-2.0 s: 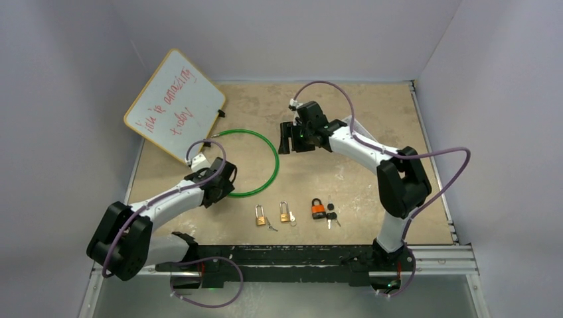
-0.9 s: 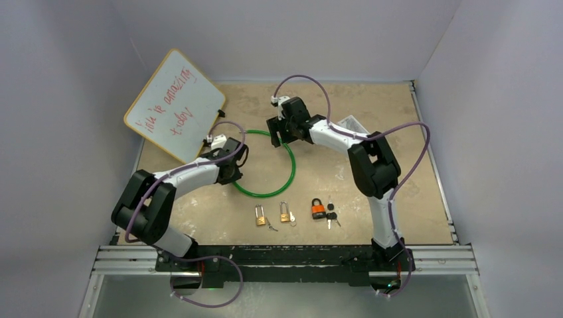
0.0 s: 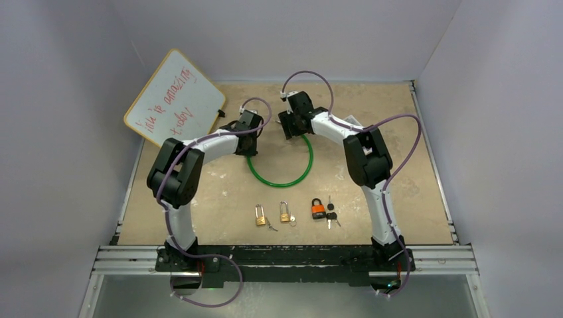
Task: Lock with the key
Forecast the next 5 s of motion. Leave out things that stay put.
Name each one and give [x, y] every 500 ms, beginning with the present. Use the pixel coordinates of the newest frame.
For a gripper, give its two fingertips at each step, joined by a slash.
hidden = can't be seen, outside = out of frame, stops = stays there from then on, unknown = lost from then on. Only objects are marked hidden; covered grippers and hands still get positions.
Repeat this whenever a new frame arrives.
green cable lock: [279, 155] [278, 155] [276, 152] [277, 139] [273, 165] [267, 181] [266, 175] [269, 161] [266, 158] stops
small silver cable-lock keys: hidden hidden hidden [249, 113] [256, 130] [251, 139] [253, 137] [260, 130] [260, 128] hidden hidden
robot's left gripper: [245, 152]/[250, 152] [244, 151]/[250, 151] [246, 147]/[252, 147] [245, 128]/[250, 129] [248, 141]/[253, 143] [247, 151]/[251, 153] [244, 141]/[249, 142] [251, 134]/[255, 136] [246, 133]/[254, 136] [240, 135]/[251, 140] [234, 136]/[247, 141]
robot's right gripper: [288, 135]/[300, 130] [289, 134]/[300, 130] [295, 128]/[295, 128] [300, 107]/[300, 107] [297, 143]/[297, 143] [294, 166]/[294, 166] [290, 150]/[290, 150] [296, 149]/[296, 149] stops

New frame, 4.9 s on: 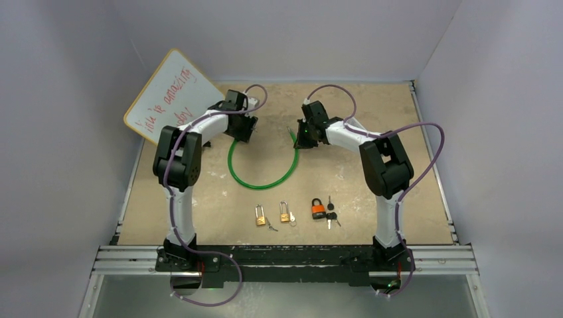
green cable lock: [263, 157] [262, 157] [263, 156] [262, 150] [262, 154] [258, 178] [256, 186] [254, 191] [252, 197] [258, 203] [266, 208]
small silver cable-lock keys: hidden [252, 127] [251, 126] [252, 117] [259, 116] [267, 132] [271, 139] hidden hidden hidden hidden
robot's left gripper: [236, 136]/[247, 141] [230, 138]/[241, 141] [236, 139]/[240, 140] [239, 137]/[243, 138] [248, 132]/[252, 134] [249, 143]/[254, 146] [252, 148]/[257, 151] [255, 153]/[259, 157] [253, 159]/[257, 163] [253, 167]/[256, 170] [262, 176]/[266, 179]
robot's right gripper: [296, 147]/[296, 147] [296, 146]/[296, 146] [295, 145]/[295, 145] [290, 138]/[290, 138] [290, 134]/[290, 134] [280, 168]/[280, 168] [279, 170]/[279, 170] [278, 177]/[278, 177] [276, 179]/[276, 179] [273, 178]/[273, 178] [271, 169]/[275, 170]

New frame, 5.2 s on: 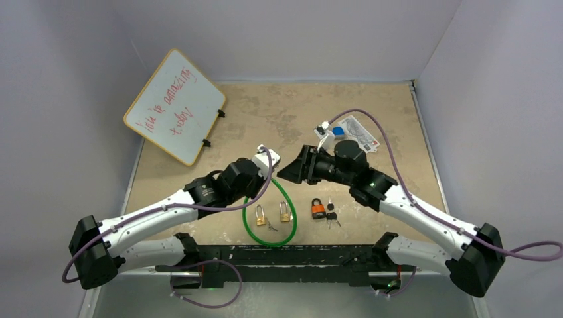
green cable lock: [269, 210] [268, 213] [267, 216] [267, 218] [270, 223] stops
robot's left gripper: [260, 178]/[263, 181] [260, 180]/[264, 183] [256, 183]/[262, 188] [256, 188]/[262, 192] [258, 193]/[261, 195] [258, 194]/[260, 197] stops
robot's right gripper: [278, 173]/[288, 173] [276, 195]/[282, 194] [272, 200]/[273, 200] [272, 200]/[272, 199] [272, 202]/[273, 202] [272, 204]/[273, 203] [270, 200]/[277, 199] [279, 190]/[288, 190] [276, 177]/[282, 179] [275, 177]/[279, 179] [274, 180]/[277, 181]

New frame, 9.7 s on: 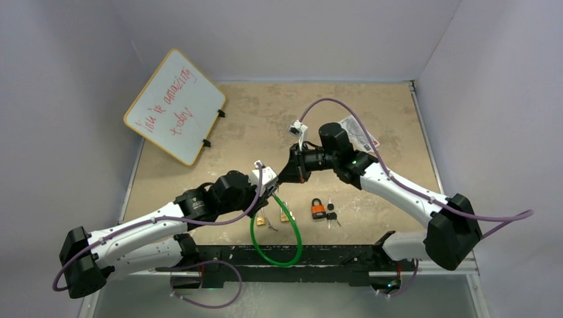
green cable lock: [275, 228] [280, 226] [281, 223] [281, 227] [278, 227] [277, 228] [278, 228] [282, 226] [285, 225] [280, 227] [283, 189]
small silver cable-lock keys: [278, 183] [281, 182] [285, 181] [287, 184] [284, 186] [283, 187] [284, 186] [288, 185] [294, 180] [301, 167] [317, 158]
robot's left gripper: [265, 198]/[267, 201] [268, 196]/[270, 199] [271, 195]/[273, 198] [272, 197]/[274, 200] [269, 199]/[271, 202] [268, 199]/[270, 202] [269, 199]/[271, 202] [274, 197]/[276, 201] [276, 197]/[278, 200] [271, 201]/[273, 204] [265, 165]/[267, 167]
robot's right gripper: [276, 180]/[276, 180] [280, 178]/[280, 178] [283, 176]/[283, 176] [285, 180]/[285, 180] [284, 186]/[286, 182] [281, 185]/[283, 183] [282, 184]/[282, 184] [288, 179]/[288, 179] [294, 177]/[294, 177] [305, 162]/[305, 162] [323, 153]/[323, 153]

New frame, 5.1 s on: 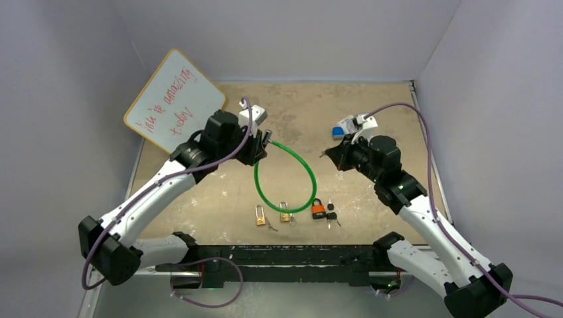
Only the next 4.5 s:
green cable lock: [285, 174] [282, 162] [270, 137] [266, 161] [265, 169] [270, 174] stops
small silver cable-lock keys: [323, 156] [326, 158] [324, 163] [320, 167] [318, 170] [317, 170] [311, 160] [307, 156] [306, 161] [305, 162]
robot's left gripper: [263, 152]/[265, 153] [257, 146]/[260, 146] [259, 113]/[261, 115] [273, 132]/[274, 135] [279, 143]/[279, 146] [283, 146]/[284, 151] [283, 138]/[286, 150] [252, 128]/[265, 140] [229, 155]/[247, 162] [199, 160]/[225, 159]
robot's right gripper: [327, 150]/[327, 150] [331, 153]/[331, 153] [329, 158]/[329, 158] [324, 163]/[324, 163] [325, 167]/[325, 167] [323, 165]/[323, 165] [320, 163]/[320, 163] [310, 150]/[311, 151] [312, 148]/[324, 154] [332, 142]/[354, 143]

